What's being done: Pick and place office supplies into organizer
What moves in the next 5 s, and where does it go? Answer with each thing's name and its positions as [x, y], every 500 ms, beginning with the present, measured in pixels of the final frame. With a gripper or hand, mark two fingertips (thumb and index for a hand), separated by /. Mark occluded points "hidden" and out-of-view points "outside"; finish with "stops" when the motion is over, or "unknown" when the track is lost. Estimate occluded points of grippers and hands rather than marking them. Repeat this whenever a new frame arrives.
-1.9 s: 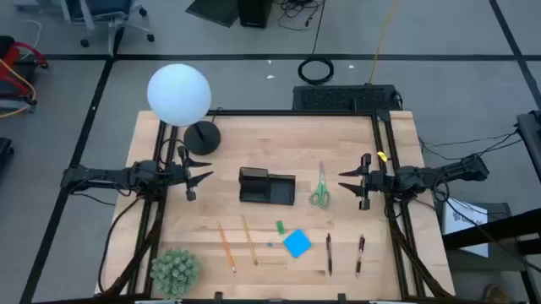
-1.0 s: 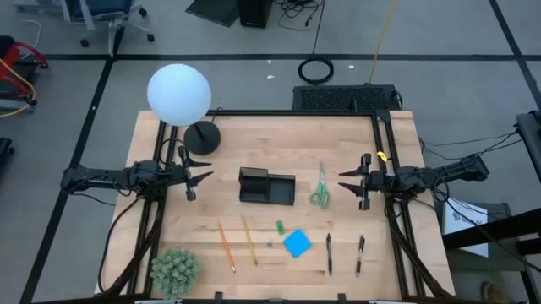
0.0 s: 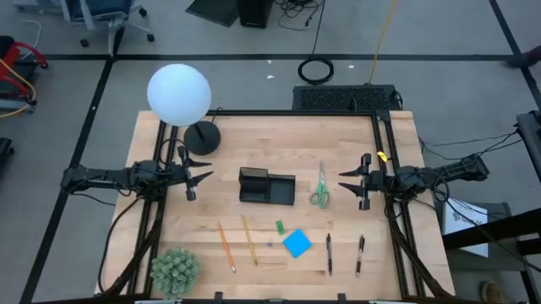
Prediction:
robot's left gripper: [212, 165]/[213, 172] [212, 165]/[213, 172] [212, 165]/[213, 172] [212, 165]/[213, 172] [212, 165]/[213, 172] [212, 165]/[213, 172] [212, 165]/[213, 172] [209, 158]/[210, 164] [200, 146]/[201, 152] [207, 142]/[208, 148] [225, 143]/[226, 150]
robot's right gripper: [337, 184]/[338, 177] [337, 184]/[338, 177] [337, 184]/[338, 177] [337, 184]/[338, 177] [338, 183]/[338, 176] [339, 182]/[339, 175] [340, 181]/[339, 174] [342, 178]/[341, 171] [339, 170]/[340, 162] [336, 169]/[336, 161] [335, 174]/[335, 166]

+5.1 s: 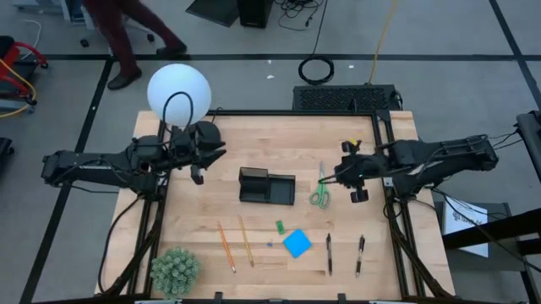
human hand: outside outside outside outside outside outside outside outside outside [60, 21]/[56, 28] [78, 48]/[76, 54]
robot's right gripper: [337, 178]/[336, 170] [338, 192]/[334, 181] [335, 203]/[330, 192] [331, 206]/[326, 196] [330, 209]/[324, 199] [328, 210]/[323, 200] [328, 211]/[323, 202] [331, 211]/[326, 201] [333, 212]/[328, 203] [329, 211]/[325, 204] [327, 209]/[325, 206]

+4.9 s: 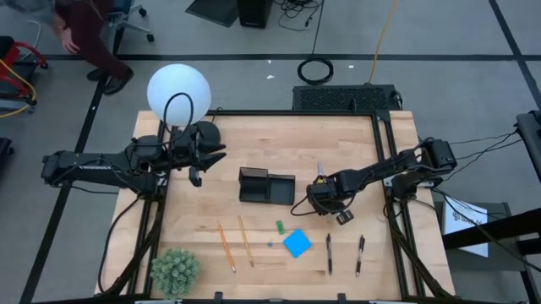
green-handled scissors: [320, 188] hidden hidden hidden hidden hidden [285, 169] [278, 159] [276, 158] [274, 158] [271, 158]
human hand: [78, 46]/[75, 53] [75, 45]/[72, 51] [55, 22]/[52, 28] [44, 9]/[41, 16] outside outside outside outside outside outside outside
robot's left gripper: [226, 146]/[226, 153] [226, 146]/[226, 153] [226, 146]/[226, 153] [226, 146]/[226, 153] [226, 146]/[226, 153] [226, 146]/[226, 154] [226, 149]/[226, 157] [223, 159]/[222, 168] [220, 169]/[218, 178] [219, 173]/[217, 182] [219, 173]/[217, 183]
robot's right gripper: [327, 210]/[325, 206] [325, 207]/[325, 207] [324, 206]/[324, 206] [317, 202]/[317, 202] [311, 199]/[310, 198] [298, 196]/[298, 196] [282, 182]/[282, 181] [272, 175]/[272, 175] [265, 168]/[265, 167] [267, 164]/[267, 163] [272, 167]/[272, 166]

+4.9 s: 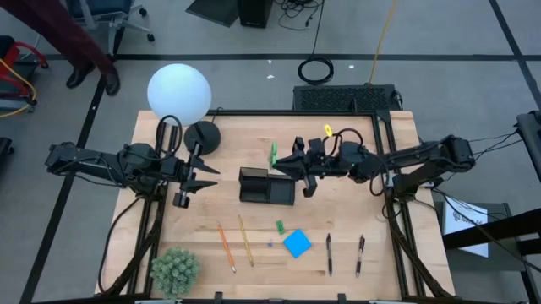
green-handled scissors: [273, 157] [267, 162] [261, 167] [260, 169] [263, 169] [265, 169] [265, 170] [265, 171] [265, 173] stops
human hand: outside outside [19, 6]/[17, 12] [56, 14]/[55, 21] [126, 23]/[126, 30] [199, 16]/[196, 22] [236, 3]/[231, 8] outside outside outside [481, 12]/[473, 19]
robot's right gripper: [273, 164]/[273, 164] [265, 170]/[265, 169] [259, 174]/[259, 174] [255, 174]/[255, 174] [263, 172]/[263, 172] [263, 175]/[263, 174] [262, 174]/[263, 171] [262, 178]/[262, 171] [264, 177]/[265, 168] [268, 177]/[271, 167] [274, 177]/[277, 167]

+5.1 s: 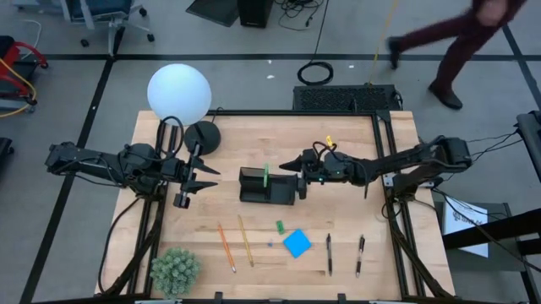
robot's right gripper: [276, 177]/[279, 166] [288, 188]/[290, 175] [293, 211]/[291, 194] [294, 214]/[293, 198] [295, 219]/[294, 203] [291, 226]/[289, 210] [287, 232]/[285, 217] [284, 234]/[282, 220] [281, 239]/[277, 225] [280, 233]/[276, 219] [280, 233]/[277, 219]

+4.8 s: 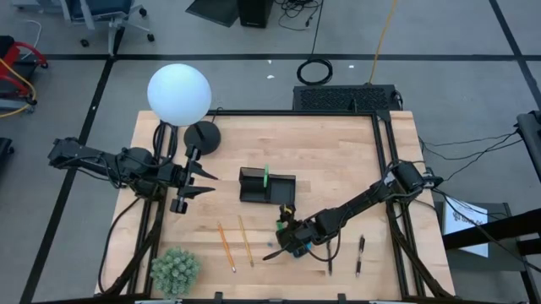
robot's right gripper: [280, 234]/[277, 221] [279, 232]/[276, 219] [280, 233]/[278, 223] [280, 233]/[279, 227] [280, 232]/[279, 229] [280, 231]/[280, 231] [277, 229]/[277, 229] [275, 225]/[275, 225] [272, 224]/[272, 224] [268, 221]/[268, 221] [260, 213]/[260, 213]

